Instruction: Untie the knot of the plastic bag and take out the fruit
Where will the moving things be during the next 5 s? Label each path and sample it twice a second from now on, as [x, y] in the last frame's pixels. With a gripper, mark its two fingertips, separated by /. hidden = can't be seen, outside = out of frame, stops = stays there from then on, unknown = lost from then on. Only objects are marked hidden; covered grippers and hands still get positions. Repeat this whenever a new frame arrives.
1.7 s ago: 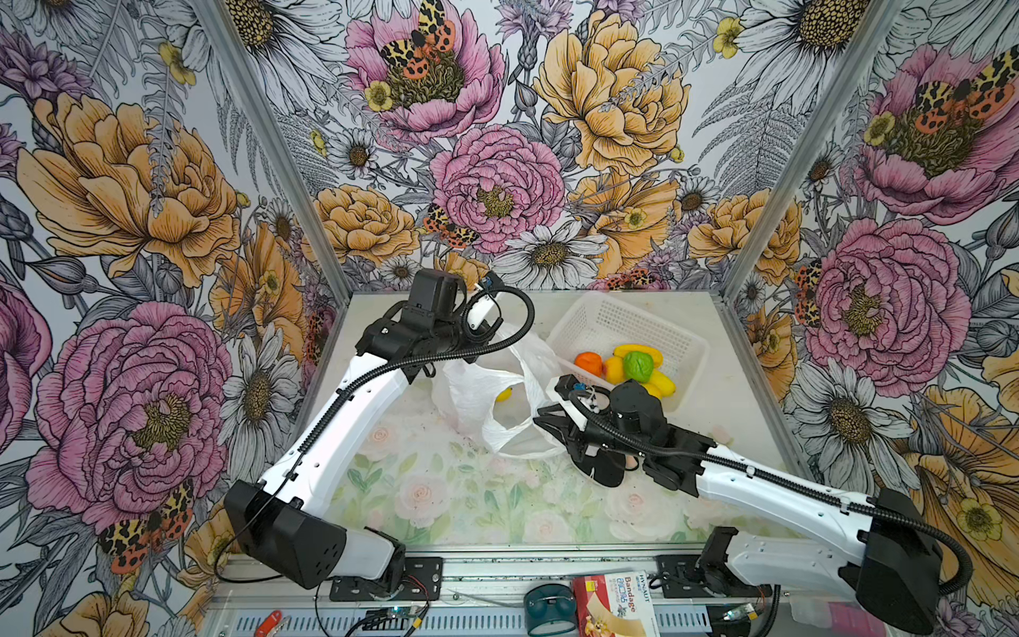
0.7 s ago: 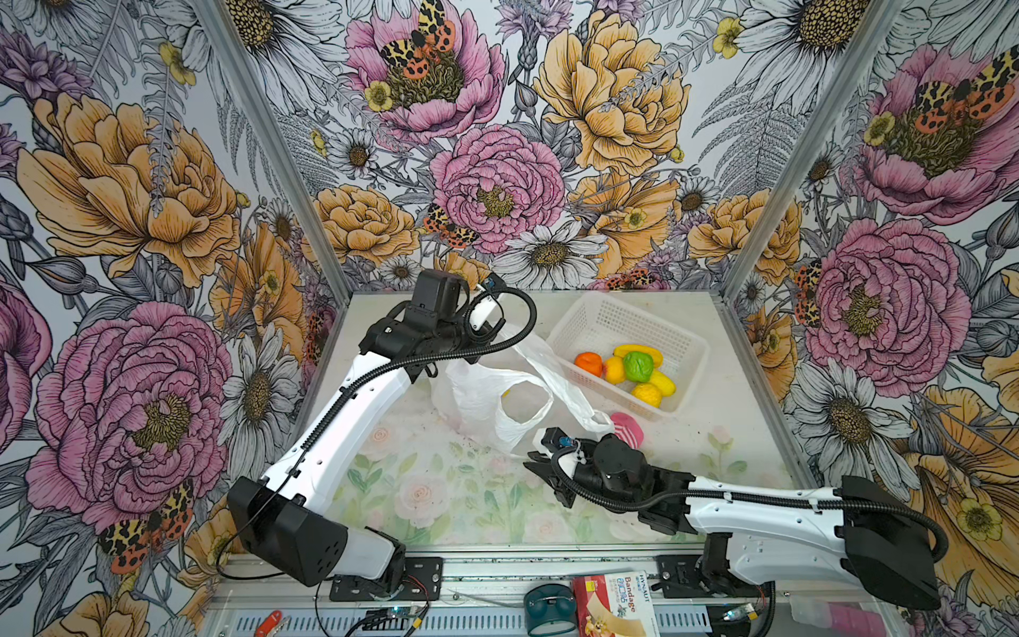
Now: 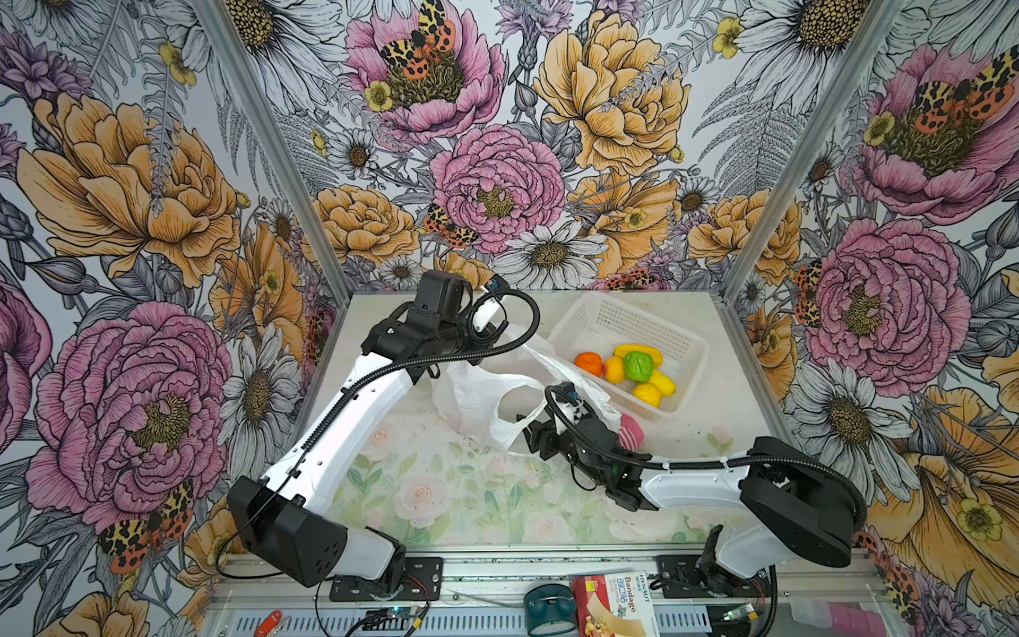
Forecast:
white plastic bag: [505, 392] [510, 400] [510, 407] stops
pink round fruit: hidden hidden hidden [468, 401] [467, 403] [465, 409] [468, 409] [479, 417] [500, 417] [564, 386] [629, 355]
robot's left gripper: [494, 329]/[494, 330] [506, 312]/[507, 313] [496, 363]/[496, 363] [491, 358]/[492, 359] [499, 362]/[500, 363] [506, 366]/[507, 367] [507, 366]/[507, 367] [496, 360]/[497, 361] [484, 354]/[485, 355] stops
robot's right gripper: [518, 418]/[542, 406] [461, 432]/[490, 410] [477, 461]/[504, 434] [509, 446]/[529, 429] [466, 420]/[494, 403] [446, 401]/[479, 387] [460, 394]/[479, 386] [474, 408]/[492, 398] [481, 428]/[499, 414] [539, 414]/[557, 397] [615, 365]/[636, 362]

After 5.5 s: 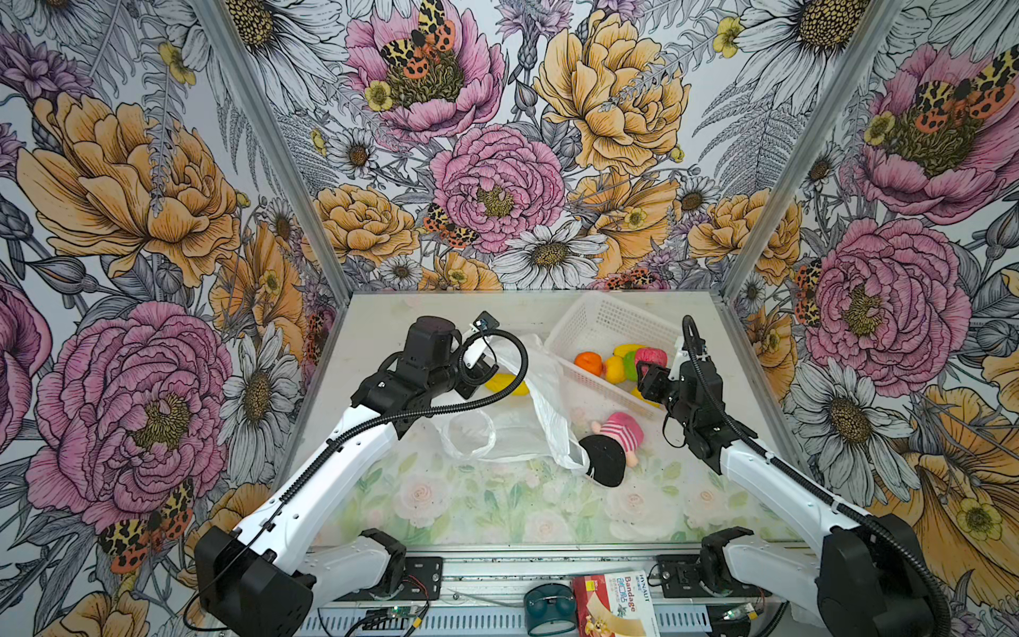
pink round fruit: [650, 361] [650, 369] [639, 369] [624, 376] [616, 379] stops
green fruit: [637, 366] [636, 356] [634, 346] stops
small yellow-orange fruit: [615, 369] [614, 362] [608, 355] stops
robot's left gripper: [483, 355]/[484, 355] [484, 355]/[484, 355] [483, 355]/[484, 355] [483, 355]/[484, 355] [481, 354]/[482, 355] [481, 354]/[482, 355] [484, 355]/[485, 356] [506, 365]/[507, 366] [507, 366]/[508, 367] [513, 370]/[514, 371] [497, 360]/[498, 361]
robot's right gripper: [638, 364]/[656, 371] [640, 372]/[657, 380] [639, 364]/[668, 378] [628, 364]/[650, 366] [518, 448]/[527, 427] [495, 447]/[499, 438] [504, 429]/[516, 411] [495, 422]/[518, 395] [502, 413]/[529, 387] [498, 395]/[527, 373] [511, 392]/[524, 383]

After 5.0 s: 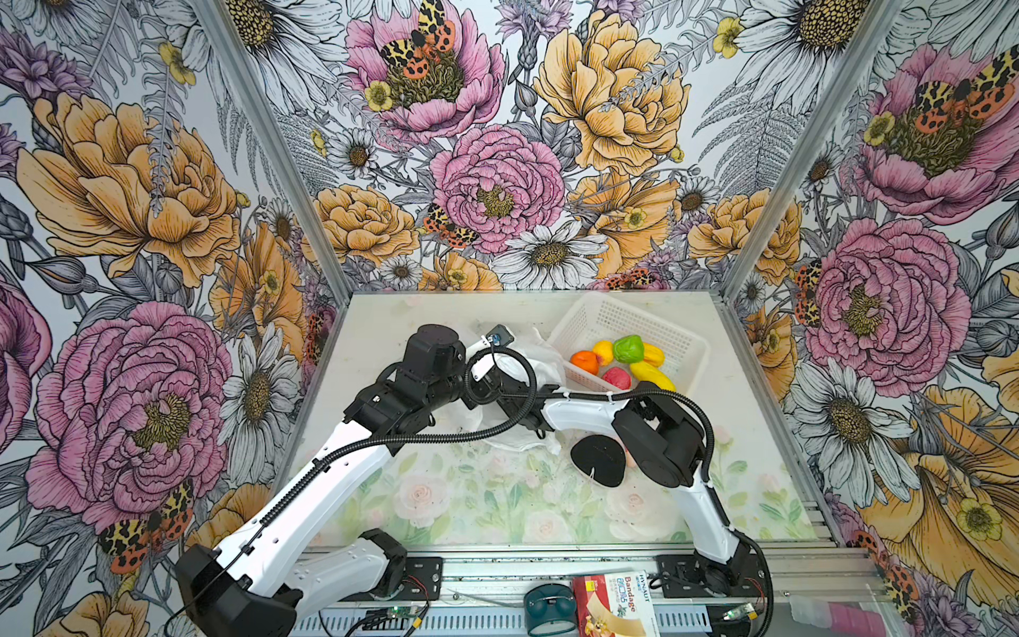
white plastic bag: [506, 393] [502, 397] [497, 397] [497, 390] [501, 402] [502, 407] [502, 408] [503, 408] [503, 408] [475, 395] [463, 354]
yellow mango: hidden [500, 401] [494, 420] [509, 406] [561, 381] [589, 361] [616, 355] [652, 353] [662, 344] [666, 352] [667, 360]
robot's left gripper: [497, 360]/[498, 361] [481, 352]/[481, 353] [475, 349]/[475, 350] [470, 347]/[471, 348] [467, 346]/[468, 347] [466, 346]/[466, 346] [463, 344]/[463, 345] [463, 344]/[463, 345] [462, 344]/[463, 345] [440, 327]/[441, 327] [452, 288]/[453, 288]
robot's right gripper: [511, 392]/[524, 383] [505, 414]/[515, 405] [491, 429]/[498, 418] [511, 421]/[519, 409] [583, 380]/[594, 374] [542, 399]/[552, 391] [641, 363]/[652, 366] [645, 369]/[656, 371] [657, 358]/[668, 363] [646, 355]/[674, 368] [646, 358]/[676, 372]

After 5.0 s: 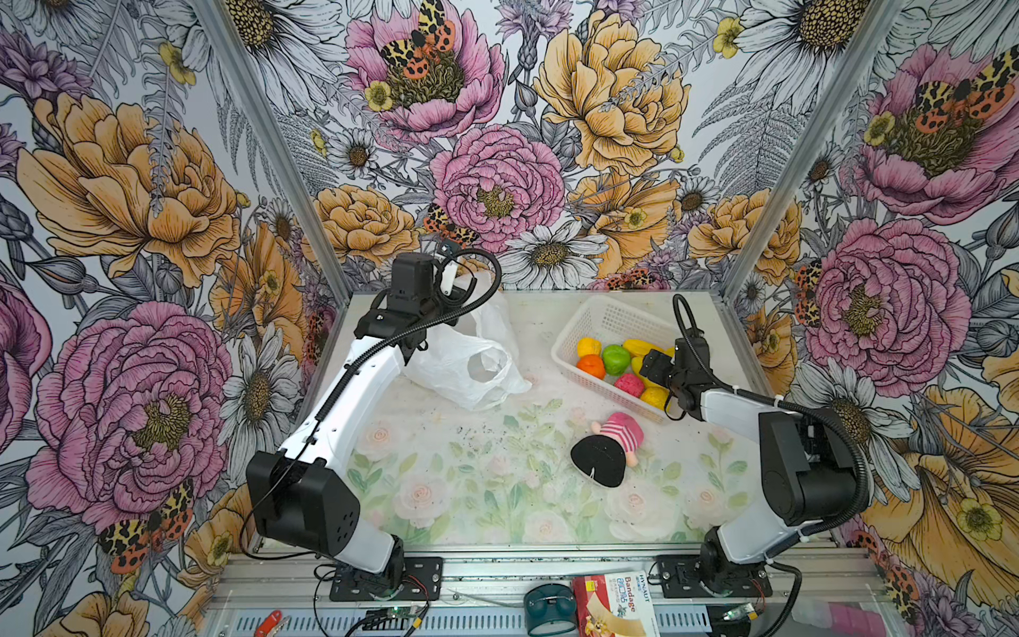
white plastic bag: [463, 354] [483, 359] stops
white plastic basket: [632, 355] [632, 356] [638, 362] [640, 364] [629, 352] [612, 340] stops
pink round fruit: [629, 385] [629, 385] [633, 389] [634, 390] [621, 380] [597, 365] stops
yellow mango: [667, 360] [667, 360] [675, 368] [678, 369] [664, 363] [644, 353] stops
orange fruit: [591, 368] [591, 368] [597, 372] [599, 373] [586, 360] [569, 344] stops
green fruit: [616, 360] [616, 360] [621, 364] [623, 365] [610, 353] [593, 339] stops
small yellow-orange fruit: [589, 349] [589, 349] [594, 353] [596, 354] [585, 341] [571, 326] stops
long yellow fruit: [645, 349] [645, 349] [650, 353] [651, 354] [640, 345] [622, 333] stops
long yellow fruit: [651, 374] [651, 374] [656, 381] [658, 383] [644, 375] [622, 362] stops
yellow lemon: [654, 398] [654, 398] [662, 403] [665, 406] [649, 395] [624, 380] stops
robot's left gripper: [452, 288]/[453, 288] [450, 291]/[479, 303] [384, 315]/[438, 320] [346, 412]/[391, 394] [347, 412]/[390, 394] [362, 386]/[403, 374] [371, 370]/[413, 364] [373, 383]/[415, 376] [373, 374]/[414, 368] [382, 370]/[421, 365] [384, 371]/[423, 367]
robot's right gripper: [646, 358]/[676, 372] [646, 357]/[676, 372] [653, 360]/[681, 374] [722, 381]/[740, 404] [695, 372]/[707, 389] [648, 357]/[663, 370] [722, 381]/[739, 404] [715, 388]/[741, 408] [697, 372]/[733, 386] [672, 370]/[711, 376] [677, 370]/[716, 378]

